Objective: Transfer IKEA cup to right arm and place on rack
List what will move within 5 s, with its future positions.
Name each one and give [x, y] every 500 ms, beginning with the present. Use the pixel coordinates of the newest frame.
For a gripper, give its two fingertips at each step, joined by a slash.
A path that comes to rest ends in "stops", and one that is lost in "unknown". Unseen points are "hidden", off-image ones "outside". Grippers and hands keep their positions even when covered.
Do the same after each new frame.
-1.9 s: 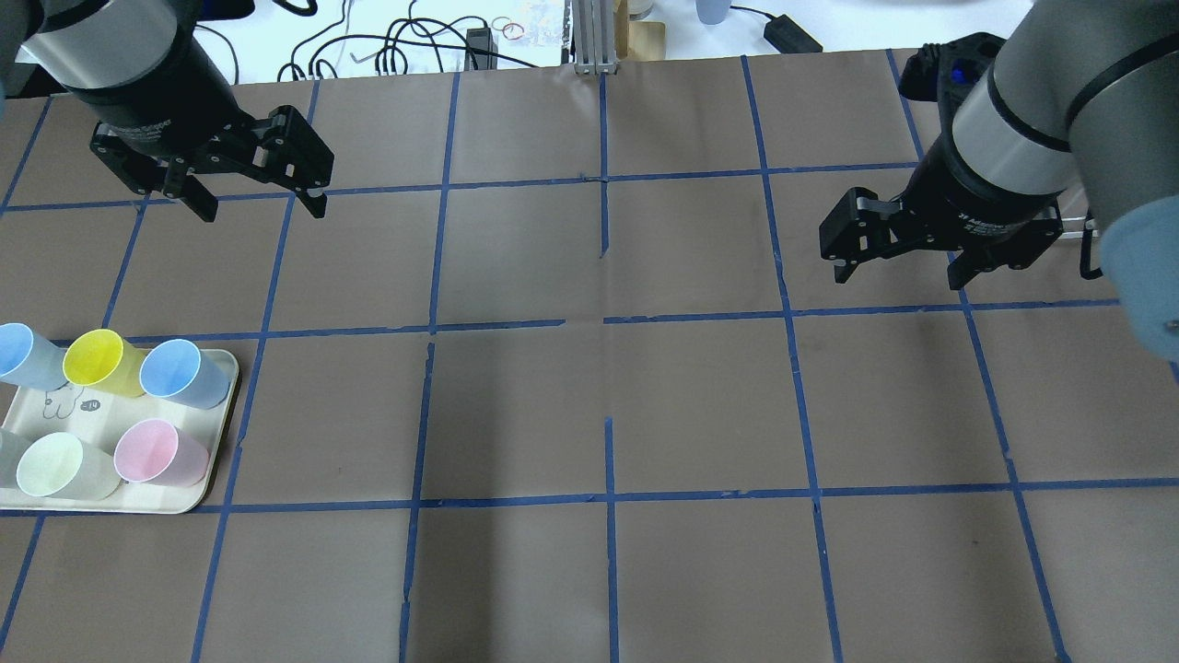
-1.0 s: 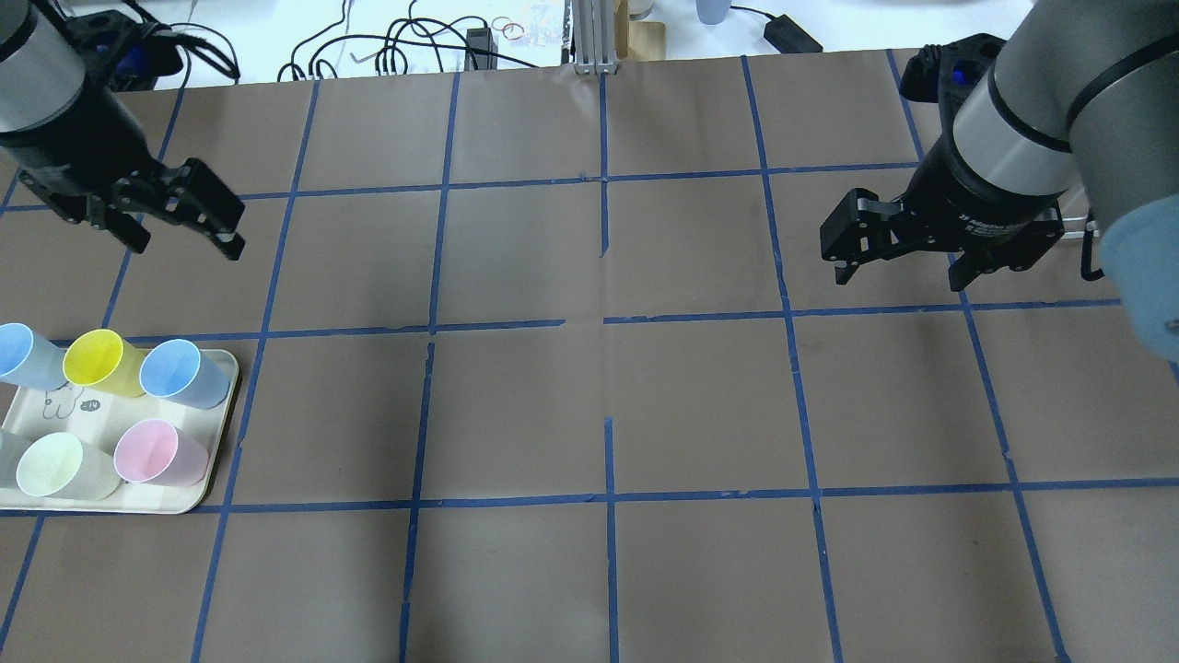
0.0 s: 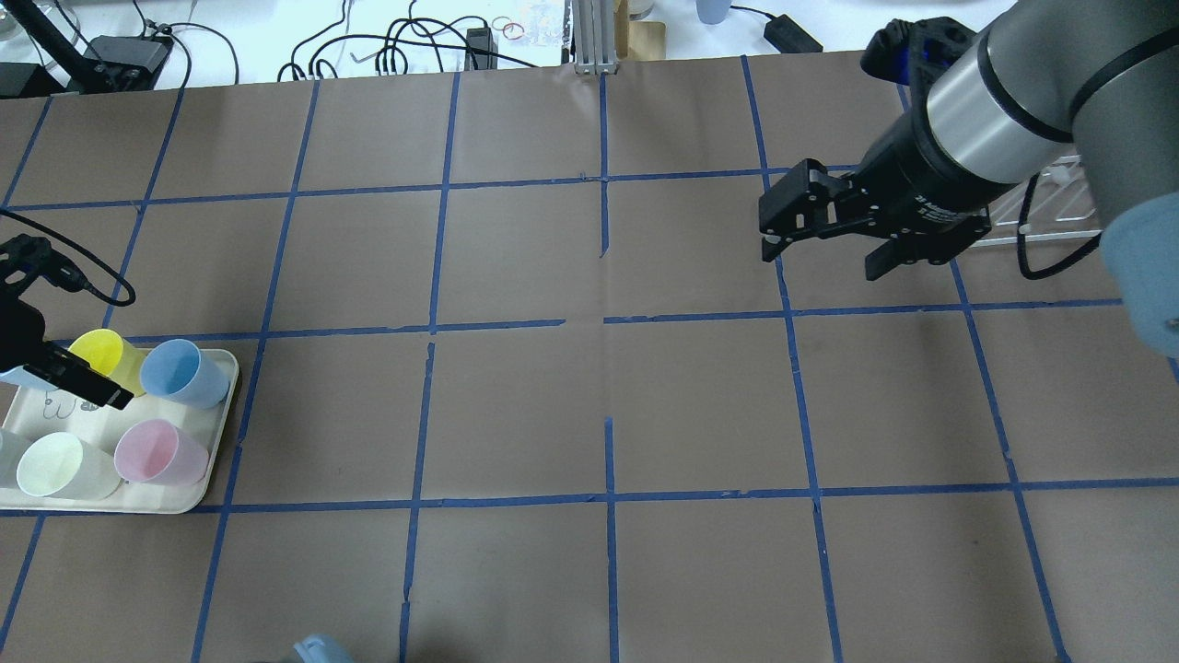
pink plastic cup: [160, 453] [160, 453] [160, 453] [160, 452] [161, 449] [171, 437] [197, 405] [283, 347] [425, 254] [531, 169] [553, 167]
robot's left gripper: [73, 368]/[123, 398] [102, 397]/[145, 426] [112, 406]/[153, 436] [120, 413]/[155, 438] [134, 425]/[146, 433] [133, 431]/[134, 432] [126, 415]/[127, 416] [242, 347]/[242, 347] [387, 271]/[387, 270] [505, 204]/[505, 202] [530, 207]/[530, 205]
robot's right gripper: [768, 252]/[861, 270] [659, 197]/[732, 245] [637, 138]/[678, 221] [626, 128]/[641, 217] [630, 107]/[632, 200] stops

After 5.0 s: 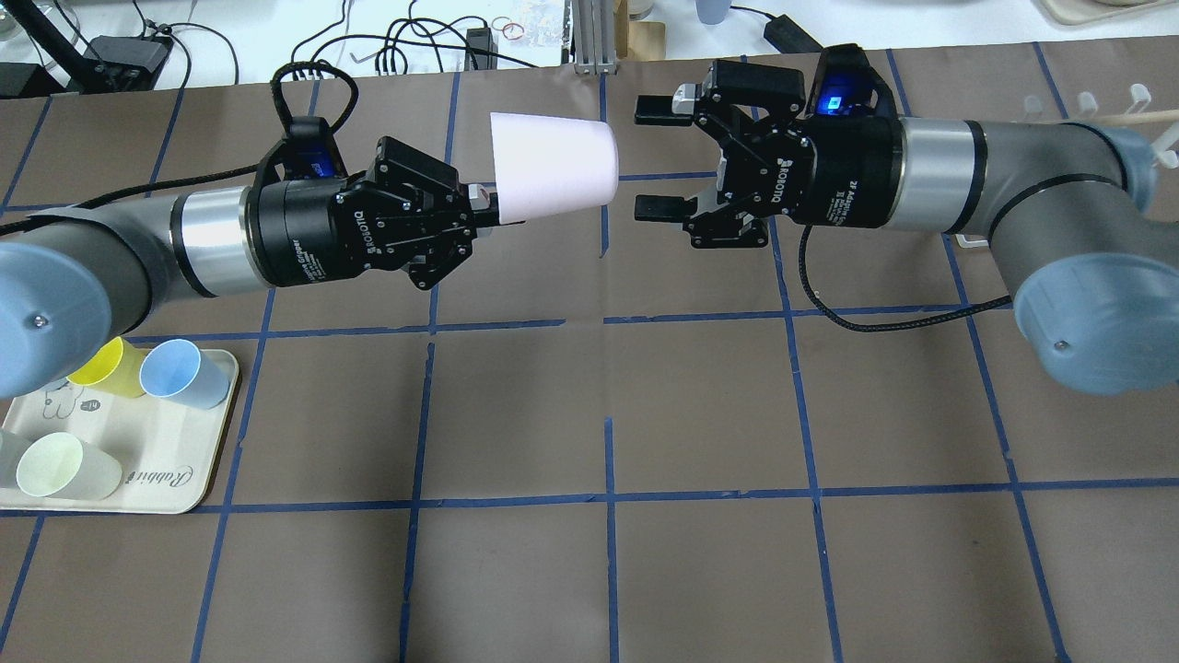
pink plastic cup: [551, 166] [569, 174] [575, 176] [589, 184] [593, 184] [593, 185] [592, 186] [592, 185] [602, 175] [690, 142] [812, 174]
robot's left gripper: [529, 207]/[529, 205] [543, 213]/[542, 210] [546, 214]/[546, 212] [561, 223]/[560, 221] [562, 224]/[562, 222] [563, 225]/[563, 223] [564, 225]/[563, 223] [563, 225]/[563, 223] [561, 247]/[558, 200] [532, 273]/[534, 190] [485, 304]/[527, 251]
robot's right gripper: [636, 113]/[635, 204] [632, 113]/[631, 205] [623, 117]/[625, 210] [616, 112]/[618, 205] [610, 121]/[613, 206] [607, 129]/[609, 211] [604, 135]/[607, 217] [603, 138]/[605, 214] [614, 128]/[615, 202] [719, 66]/[713, 145] [809, 136]/[833, 192]

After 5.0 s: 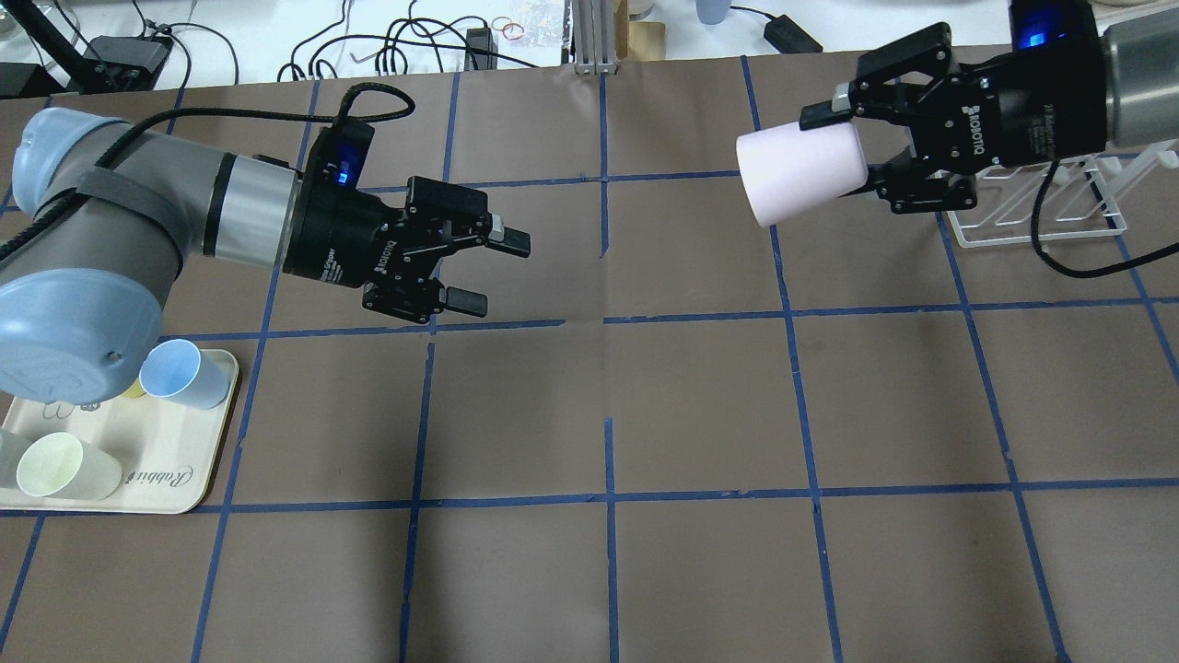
pink plastic cup: [801, 169] [931, 217] [1031, 239] [1078, 208] [1089, 189] [1084, 183] [1081, 176] [1072, 181] [1063, 190] [1051, 196] [1048, 199]
robot's left gripper: [490, 302]/[529, 247] [403, 268]/[479, 247] [298, 222]/[393, 225] [220, 238]/[317, 233] stops
robot's right gripper: [801, 125]/[822, 185] [917, 228]/[969, 241] [1015, 215]/[1075, 205] [1065, 186]/[1123, 170] [1067, 175]/[1123, 159] [1061, 172]/[1116, 155] [1061, 159]/[1116, 142] [1052, 166]/[1106, 150] [1041, 177]/[1092, 162] [1032, 184]/[1081, 169] [1029, 184]/[1079, 169]

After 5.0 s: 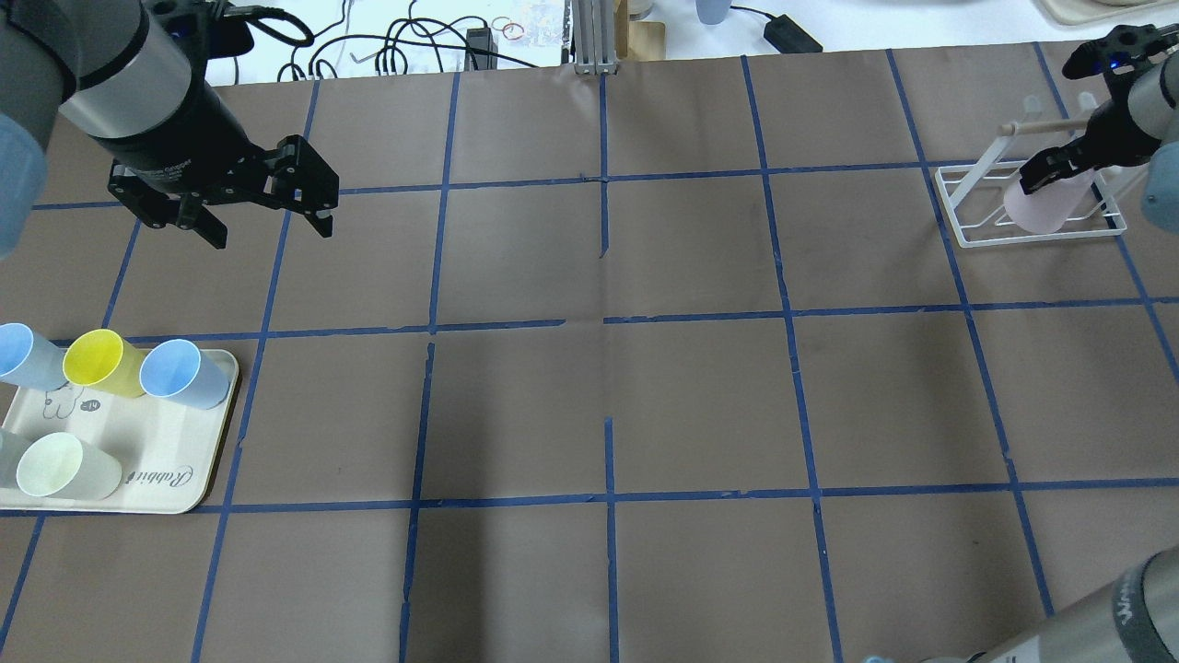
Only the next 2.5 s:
robot's right gripper: [1029, 184]/[1078, 170] [1026, 182]/[1096, 162] [1047, 184]/[1128, 171] [977, 210]/[1070, 206] [848, 242]/[945, 239] [832, 270]/[933, 267]

